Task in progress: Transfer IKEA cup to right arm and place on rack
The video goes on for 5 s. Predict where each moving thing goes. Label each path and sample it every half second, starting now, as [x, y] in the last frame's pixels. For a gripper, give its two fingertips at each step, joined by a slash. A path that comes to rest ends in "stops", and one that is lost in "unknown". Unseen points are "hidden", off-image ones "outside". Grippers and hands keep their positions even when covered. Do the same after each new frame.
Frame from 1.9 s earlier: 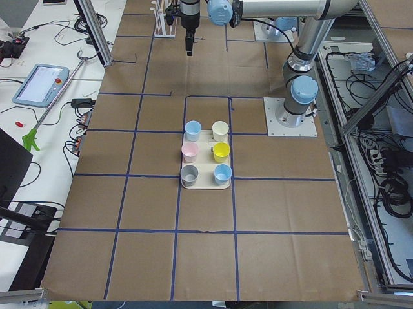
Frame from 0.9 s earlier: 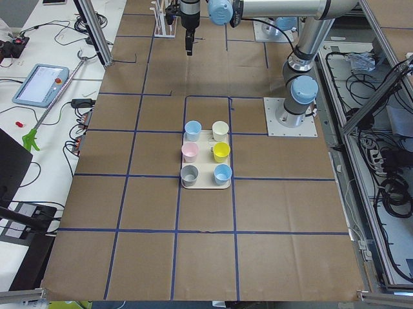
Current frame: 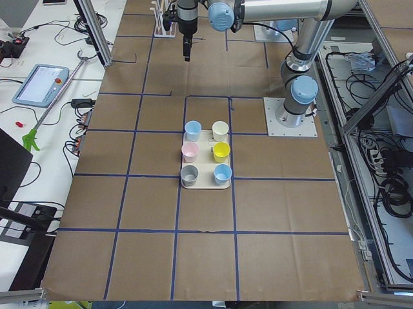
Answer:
light blue cup: [193, 131] [193, 131] [193, 131] [193, 131] [193, 131] [193, 131] [193, 131] [193, 130] [190, 128] [184, 116] [175, 100]
robot's left gripper: [188, 62]/[189, 49] [188, 93]/[190, 78] [189, 108]/[191, 92] [193, 118]/[195, 104] [193, 126]/[194, 112] [194, 129]/[196, 114] [195, 131]/[196, 118] [195, 127]/[195, 124] [192, 123]/[192, 123] [189, 111]/[189, 111] [181, 95]/[181, 95]
robot's right gripper: outside outside outside outside outside [199, 2]/outside [192, 7]/[196, 2] [185, 7]/[192, 8] [183, 6]/[190, 12] [187, 3]/[193, 14] outside/[195, 12]

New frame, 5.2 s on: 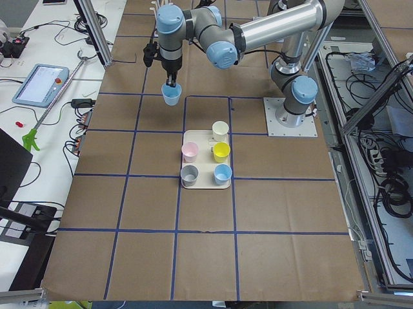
light blue cup: [172, 94] [169, 68] [165, 41] [169, 23] [187, 22] [191, 21] stops
robot's left gripper: [174, 87]/[174, 87] [156, 57]/[156, 57] [159, 27]/[159, 26] [177, 19]/[177, 19] [195, 19]/[195, 19] [200, 20]/[200, 19] stops
robot's right gripper: outside/[195, 12] outside/[195, 12] outside/[197, 14] outside/[198, 14] outside/[199, 15] [189, 3]/[198, 18] [189, 7]/[198, 22] [189, 10]/[199, 24] [187, 11]/[198, 25] [184, 13]/[195, 27] [185, 15]/[195, 28]

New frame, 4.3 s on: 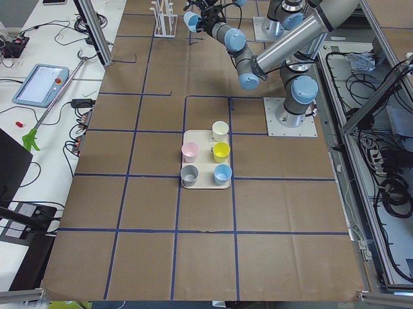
light blue cup: [192, 21] [192, 21] [192, 21] [192, 21] [192, 20] [191, 20] [184, 14] [174, 8] hidden hidden hidden
robot's left gripper: [200, 20]/[200, 20] [200, 20]/[200, 20] [200, 20]/[200, 20] [199, 20]/[200, 19] [195, 20]/[203, 17] [190, 23]/[205, 16] [180, 36]/[194, 27] [169, 56]/[179, 43] [179, 80]/[184, 65] [189, 73]/[191, 59] [196, 60]/[197, 47]
robot's right gripper: [185, 12]/[196, 26] [184, 14]/[195, 28] [185, 16]/[195, 28] [186, 18]/[194, 29] [186, 18]/[194, 28] [185, 18]/[193, 28] [177, 13]/[184, 23] [168, 2]/[173, 10] outside outside outside

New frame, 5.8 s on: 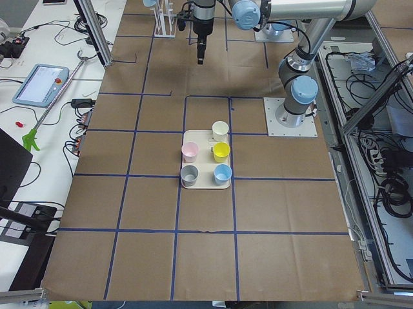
light blue cup: [149, 0] [153, 5] [154, 10] [154, 14] [154, 14] [154, 14] [154, 14] [154, 14] [154, 14] [154, 14] hidden
cream cup: [220, 131] [220, 131] [220, 131] [220, 131] [220, 131] [220, 131] [220, 131] [216, 126] [211, 121] [204, 114] [183, 88]
robot's left gripper: [201, 65]/[202, 53] [211, 90]/[212, 77] [227, 110]/[227, 94] [226, 116]/[226, 101] [224, 126]/[224, 111] [222, 131]/[222, 117] [222, 132]/[222, 119] [221, 129]/[221, 124] [216, 124]/[216, 124] [205, 107]/[205, 107] [181, 91]/[181, 90]
robot's right gripper: outside [149, 4]/outside [149, 5]/outside [148, 3]/outside outside outside outside outside outside outside outside

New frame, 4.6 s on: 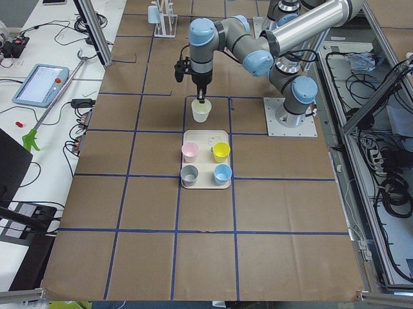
cream cup: [201, 110] [178, 82] [155, 54] [152, 32] [162, 21] [173, 20] [184, 20] stops
robot's left gripper: [202, 103]/[202, 103] [174, 86]/[174, 85] [152, 53]/[152, 52] [154, 24]/[155, 23] [175, 18]/[175, 18] [192, 18]/[192, 17] [195, 19]/[195, 19] [193, 21]/[193, 21] stops
robot's right gripper: outside outside outside outside/[181, 1] outside/[183, 6] outside/[185, 10] outside/[187, 14] [181, 1]/[192, 14] [183, 3]/[194, 17] [180, 7]/[191, 20] [177, 13]/[189, 25]

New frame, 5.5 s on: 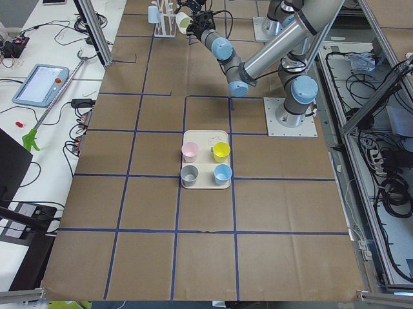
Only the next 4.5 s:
cream cup: [184, 23] [184, 23] [184, 23] [184, 22] [184, 22] [183, 21] [177, 15] [172, 9] hidden hidden
robot's left gripper: [192, 22]/[192, 22] [192, 22]/[192, 22] [192, 22]/[192, 22] [192, 22]/[192, 22] [190, 21]/[192, 21] [185, 22]/[197, 18] [178, 30]/[194, 23] [167, 45]/[181, 35] [152, 58]/[162, 46] [166, 60]/[171, 47]
robot's right gripper: [177, 15]/[189, 27] [175, 18]/[188, 29] [175, 19]/[187, 29] [176, 20]/[185, 29] [176, 20]/[185, 29] [176, 20]/[185, 29] [173, 17]/[182, 26] [165, 8]/[172, 16] outside/[163, 0] outside

